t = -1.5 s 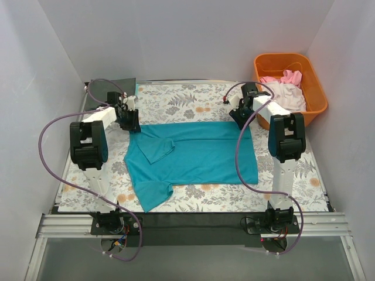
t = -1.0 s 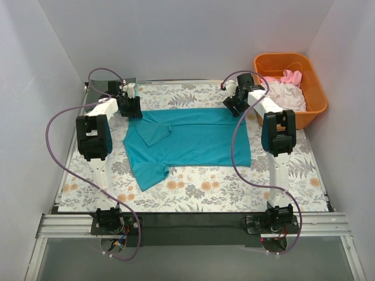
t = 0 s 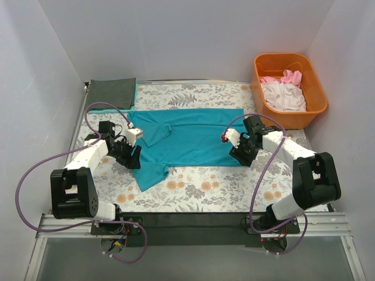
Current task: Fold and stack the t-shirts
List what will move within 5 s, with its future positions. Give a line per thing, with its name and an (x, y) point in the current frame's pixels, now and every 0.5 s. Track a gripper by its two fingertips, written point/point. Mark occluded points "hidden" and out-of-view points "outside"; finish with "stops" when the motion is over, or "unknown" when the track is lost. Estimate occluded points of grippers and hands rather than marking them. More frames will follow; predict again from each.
robot's left gripper: (134, 162)/(140, 167) (135, 166)/(140, 172) (137, 168)/(139, 170) (135, 173)/(136, 174) (134, 157)/(135, 158) (137, 142)/(138, 143) (138, 139)/(139, 140) (139, 137)/(139, 138) (139, 135)/(139, 136) (137, 133)/(142, 137) (146, 144)/(152, 150)
robot's right gripper: (242, 164)/(246, 155) (246, 171)/(249, 163) (247, 164)/(248, 163) (249, 165)/(250, 164) (253, 162)/(253, 161) (250, 147)/(250, 146) (247, 141)/(248, 140) (246, 141)/(246, 140) (246, 137)/(246, 136) (243, 137)/(247, 128) (243, 133)/(246, 128)

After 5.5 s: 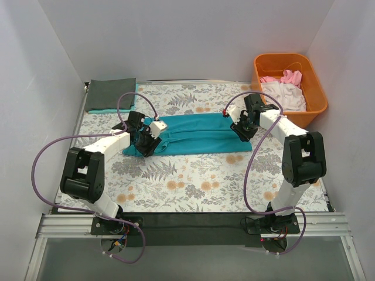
teal t-shirt: (187, 135) (187, 135) (187, 135) (187, 135) (187, 135) (187, 135) (187, 135) (187, 135) (190, 144) (191, 149) (191, 147)
robot's left gripper: (148, 149)/(153, 154) (146, 150)/(149, 154) (147, 146)/(149, 148) (149, 131)/(150, 132) (150, 126)/(151, 127) (146, 114)/(151, 118) (147, 122)/(148, 123) (152, 124)/(154, 124) (148, 123)/(152, 123) (148, 135)/(150, 135) (154, 122)/(156, 122)
robot's right gripper: (242, 141)/(245, 136) (242, 142)/(245, 138) (242, 142)/(245, 138) (242, 142)/(245, 138) (240, 142)/(244, 138) (240, 141)/(243, 136) (234, 134)/(237, 131) (231, 135)/(234, 131) (234, 155)/(237, 152) (232, 147)/(234, 144) (229, 164)/(231, 162)

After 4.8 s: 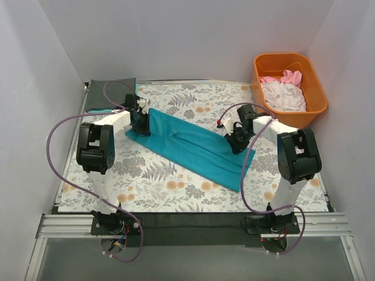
teal t-shirt: (191, 149) (190, 145) (188, 140) (186, 135) (185, 134) (185, 133) (185, 133) (185, 133) (186, 137) (187, 135) (186, 127)
robot's left gripper: (149, 134)/(151, 134) (161, 107)/(164, 108) (163, 119)/(167, 120) (169, 111)/(173, 111) (169, 110)/(176, 112) (163, 152)/(168, 162) (169, 176)/(172, 186) (173, 181)/(173, 185) (170, 185)/(171, 187) (171, 184)/(171, 185) (167, 153)/(168, 155)
robot's right gripper: (233, 154)/(235, 152) (218, 170)/(219, 167) (215, 168)/(216, 166) (204, 166)/(205, 165) (205, 158)/(208, 152) (214, 180)/(214, 171) (211, 181)/(209, 172) (208, 178)/(208, 176) (211, 184)/(211, 183) (212, 180)/(212, 179) (209, 150)/(209, 149)

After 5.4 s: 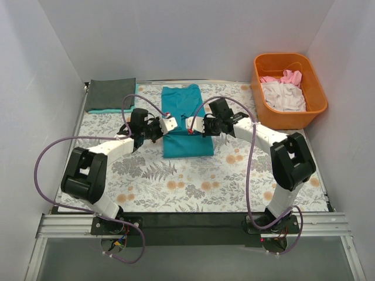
teal t-shirt: (186, 122) (186, 119) (186, 119) (186, 119) (188, 130) (189, 138) (189, 138) (188, 138) (186, 149) (183, 147) (181, 137)
robot's left gripper: (166, 130)/(167, 131) (165, 119)/(166, 121) (156, 101)/(162, 107) (167, 136)/(170, 138) (166, 151)/(170, 152) (163, 157)/(169, 164) (168, 166)/(170, 177) (171, 169)/(171, 172) (167, 180)/(167, 181) (160, 163)/(161, 165) (157, 124)/(158, 126)
robot's right gripper: (206, 130)/(206, 129) (203, 123)/(203, 117) (204, 113)/(205, 107) (202, 137)/(203, 134) (205, 150)/(207, 147) (215, 164)/(217, 153) (216, 169)/(216, 159) (215, 167)/(215, 165) (215, 179)/(215, 178) (213, 164)/(213, 163) (207, 132)/(207, 131)

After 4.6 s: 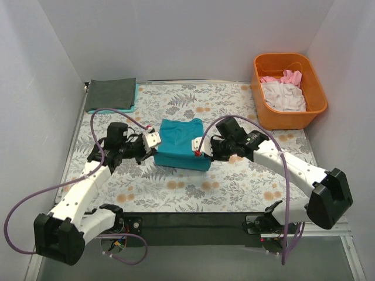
teal t-shirt: (182, 145) (180, 135) (180, 134) (180, 135) (180, 135) (183, 155) (184, 161) (185, 164) (186, 169) stops
robot's left gripper: (157, 152)/(158, 153) (158, 116)/(159, 118) (160, 115)/(164, 120) (156, 106)/(162, 112) (171, 147)/(174, 150) (169, 172)/(171, 178) (178, 144)/(179, 152) (180, 175)/(181, 181) (185, 153)/(188, 161) (185, 144)/(187, 154) (188, 146)/(189, 154)
robot's right gripper: (211, 157)/(211, 155) (205, 125)/(205, 124) (203, 125)/(204, 113) (198, 114)/(201, 106) (193, 135)/(195, 132) (197, 161)/(198, 155) (192, 135)/(195, 132) (191, 139)/(194, 136) (189, 144)/(192, 139) (185, 144)/(187, 141) (185, 146)/(186, 143)

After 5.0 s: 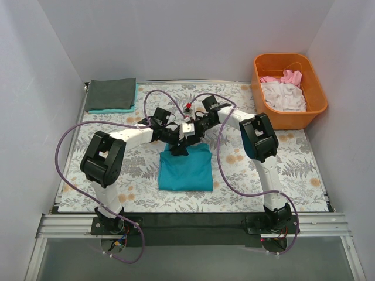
teal t-shirt: (186, 169) (186, 169) (186, 167) (186, 164) (186, 163) (185, 161) stops
robot's left gripper: (188, 146)/(189, 154) (188, 153)/(188, 156) (187, 150)/(187, 151) (188, 141)/(188, 142) (186, 142)/(186, 144) (186, 136)/(186, 138) (187, 139)/(187, 140) (181, 122)/(184, 132) (168, 134)/(173, 139) (168, 139)/(172, 142) (169, 139)/(170, 140)
robot's right gripper: (185, 146)/(186, 143) (185, 148)/(185, 147) (185, 148)/(185, 147) (185, 148)/(185, 148) (186, 146)/(186, 146) (187, 146)/(187, 145) (188, 145)/(188, 143) (208, 127)/(212, 123) (203, 137)/(206, 133) (203, 144)/(205, 142) (207, 140)/(207, 140)

